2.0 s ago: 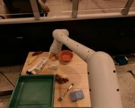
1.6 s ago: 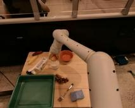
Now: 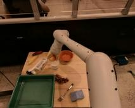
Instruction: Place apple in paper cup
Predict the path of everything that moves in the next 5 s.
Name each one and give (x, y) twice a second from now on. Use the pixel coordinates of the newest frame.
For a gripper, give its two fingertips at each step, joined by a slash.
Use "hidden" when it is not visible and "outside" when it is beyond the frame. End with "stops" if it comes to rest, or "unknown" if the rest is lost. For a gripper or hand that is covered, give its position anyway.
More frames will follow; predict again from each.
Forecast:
robot's right gripper: (55, 62)/(48, 60) (55, 62)/(48, 61) (55, 62)/(48, 61) (55, 62)/(48, 61) (56, 62)/(49, 61) (55, 62)/(49, 61) (56, 62)/(49, 60) (56, 62)/(50, 60) (56, 62)/(50, 60) (56, 62)/(50, 60) (58, 62)/(48, 60)

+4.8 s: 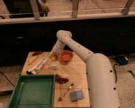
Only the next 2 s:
red apple: (54, 58) (54, 58) (54, 62) (55, 63) (55, 63)
robot's right gripper: (56, 62)/(50, 60) (59, 62)/(47, 59) stops

